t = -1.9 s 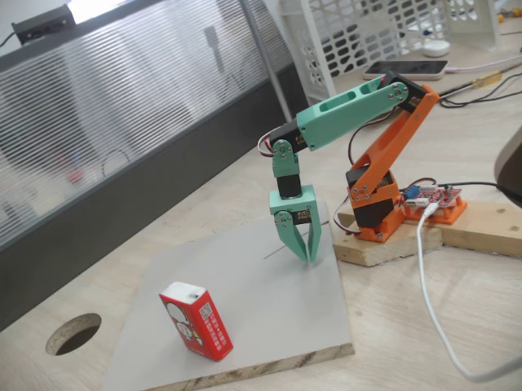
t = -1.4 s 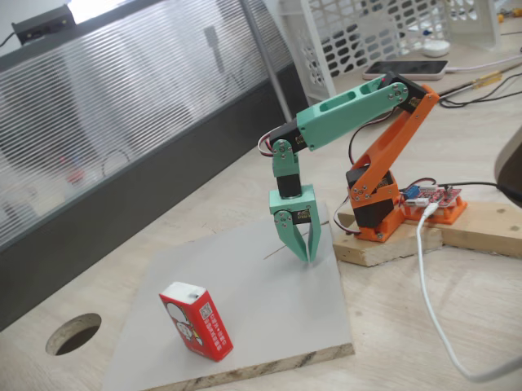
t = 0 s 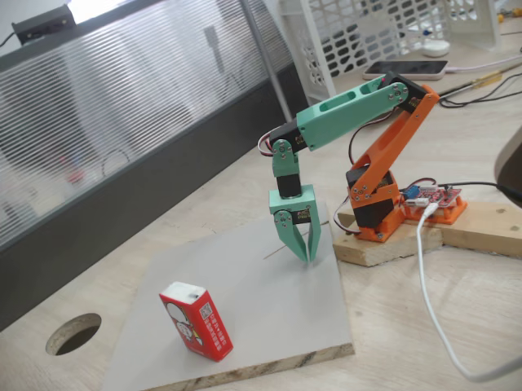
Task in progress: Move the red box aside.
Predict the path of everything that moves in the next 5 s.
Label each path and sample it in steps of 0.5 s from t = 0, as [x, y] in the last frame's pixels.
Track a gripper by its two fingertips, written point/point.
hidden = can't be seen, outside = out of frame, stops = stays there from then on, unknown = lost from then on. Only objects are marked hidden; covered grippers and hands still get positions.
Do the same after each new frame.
red box: [196, 322] [196, 322] [196, 322] [196, 322] [190, 346] [184, 369] [179, 389] stops
mint green gripper: [306, 261]/[312, 261] [294, 260]/[300, 260] [239, 270]/[245, 270] [193, 287]/[199, 287] [194, 301]/[201, 301] [196, 315]/[202, 315] [190, 313]/[197, 313] [201, 260]/[207, 260] [272, 242]/[278, 241] [309, 252]/[315, 251] [323, 264]/[329, 263]

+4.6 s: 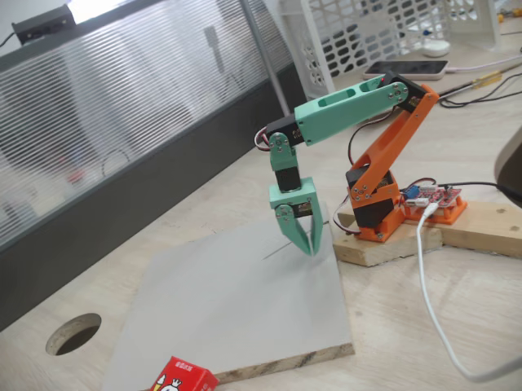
mint green gripper: [311, 256]/[316, 254] [326, 266]/[332, 265] [308, 259]/[314, 258] [303, 257]/[309, 257] [299, 256]/[304, 255] [299, 256]/[304, 255] [299, 256]/[304, 255] [299, 256]/[304, 255] [317, 259]/[322, 258] [336, 242]/[341, 239] [343, 229]/[348, 226]

